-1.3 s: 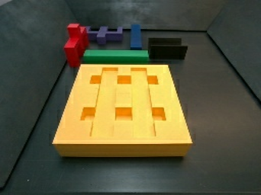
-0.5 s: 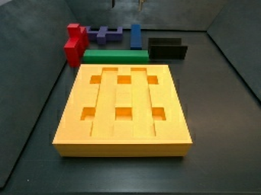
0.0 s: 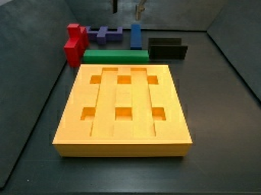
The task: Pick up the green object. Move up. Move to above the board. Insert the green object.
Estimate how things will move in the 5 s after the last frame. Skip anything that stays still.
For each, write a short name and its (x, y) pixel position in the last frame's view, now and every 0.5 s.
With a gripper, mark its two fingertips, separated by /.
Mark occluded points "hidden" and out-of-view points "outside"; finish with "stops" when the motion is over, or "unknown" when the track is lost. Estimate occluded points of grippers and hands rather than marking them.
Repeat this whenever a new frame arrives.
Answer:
green rectangular bar: (116, 57) (116, 57) (116, 57) (116, 57) (116, 57) (116, 57) (117, 58) (117, 58) (117, 58) (117, 52) (115, 17)
robot gripper: (115, 13)/(138, 20) (117, 21)/(133, 30) (120, 29)/(128, 40) (121, 37)/(123, 50) (117, 45)/(118, 58) (114, 52)/(114, 65) (112, 56)/(112, 64) (112, 56)/(112, 64) (112, 56)/(112, 64) (112, 49)/(112, 57) (110, 16)/(108, 23)

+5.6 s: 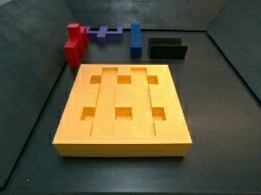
green rectangular bar: hidden hidden hidden hidden hidden hidden hidden (105, 34) (105, 58) (109, 79) (108, 90)
robot gripper: outside outside outside outside outside outside outside (93, 37)/(120, 37) (94, 60)/(119, 60) (98, 81)/(121, 81) (97, 91)/(120, 91)

